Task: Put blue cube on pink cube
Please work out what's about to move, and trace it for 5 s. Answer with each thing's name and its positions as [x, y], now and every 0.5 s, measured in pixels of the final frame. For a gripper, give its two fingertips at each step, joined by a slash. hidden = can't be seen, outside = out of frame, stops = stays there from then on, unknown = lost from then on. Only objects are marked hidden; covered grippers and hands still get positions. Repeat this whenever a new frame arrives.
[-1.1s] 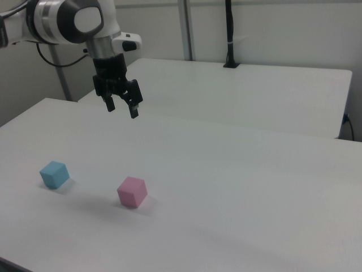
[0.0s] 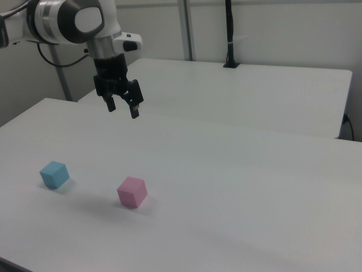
blue cube: [55, 175] [55, 175] [55, 175] [55, 175] [55, 175] [55, 175] [56, 173] [62, 159] [69, 145] [80, 135] [113, 144]
robot gripper: [112, 110]/[135, 117] [110, 110]/[133, 117] [107, 111]/[130, 118] [78, 112]/[101, 117] [44, 113]/[67, 117] [40, 136]/[62, 139] [40, 157]/[61, 160] [49, 147]/[69, 151] [58, 137]/[77, 142] [71, 130]/[90, 136] [105, 139]/[123, 146]

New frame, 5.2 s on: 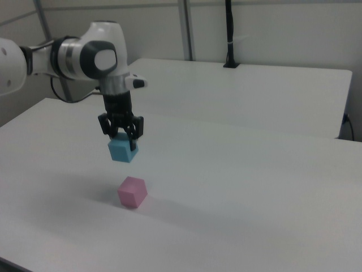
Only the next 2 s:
blue cube: [123, 147] [127, 165] [130, 179] stops
robot gripper: [115, 142]/[134, 149] [119, 159]/[138, 167] [121, 170]/[141, 177] [118, 155]/[142, 161] [116, 147]/[142, 151]

